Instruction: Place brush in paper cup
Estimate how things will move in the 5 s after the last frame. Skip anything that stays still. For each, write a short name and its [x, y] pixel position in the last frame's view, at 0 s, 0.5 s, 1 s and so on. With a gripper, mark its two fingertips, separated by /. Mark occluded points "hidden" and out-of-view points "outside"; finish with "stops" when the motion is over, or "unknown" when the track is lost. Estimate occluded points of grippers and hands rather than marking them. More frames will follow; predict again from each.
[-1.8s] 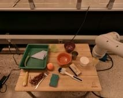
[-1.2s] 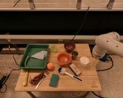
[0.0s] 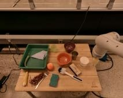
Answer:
robot's right gripper: [92, 66]/[92, 54] [92, 66]/[92, 54] [92, 67]/[92, 54] [92, 74]/[95, 62] [90, 77]/[94, 65] [86, 79]/[91, 67] [82, 80]/[87, 69] [79, 83]/[84, 71] [78, 84]/[82, 73] stops

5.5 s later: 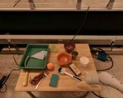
white and black dish brush: [70, 75] [70, 75] [70, 75] [70, 75] [71, 76] [74, 76] [78, 75] [82, 72] [85, 70] [87, 67] [90, 65]
rectangular whiteboard eraser: [75, 70] [74, 69] [74, 69] [72, 68] [72, 68] [72, 68] [73, 67] stops
robot's right gripper: [77, 85]/[81, 73] [76, 85]/[80, 74] [73, 83]/[78, 73] [70, 81]/[74, 73] [73, 79]/[74, 76] [77, 78]/[78, 77] [81, 76]/[81, 76] [85, 74]/[85, 73] [90, 72]/[90, 72] [91, 69]/[91, 68] [94, 67]/[94, 67]

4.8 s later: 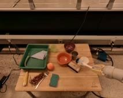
white and black dish brush: [88, 66] [92, 64] [94, 63] [96, 62] [97, 60] [96, 59] [96, 60] [97, 59] [97, 59] [96, 59] [94, 59]
robot's right gripper: [92, 68]/[93, 67] [96, 66]/[97, 66] [99, 65]/[99, 64] [100, 63]/[101, 63] [103, 62]/[104, 62] [103, 60]/[103, 59] [100, 60]/[101, 60] [102, 60]/[102, 59] [102, 59]/[102, 59] [100, 60]/[101, 58] [98, 63]/[100, 54]

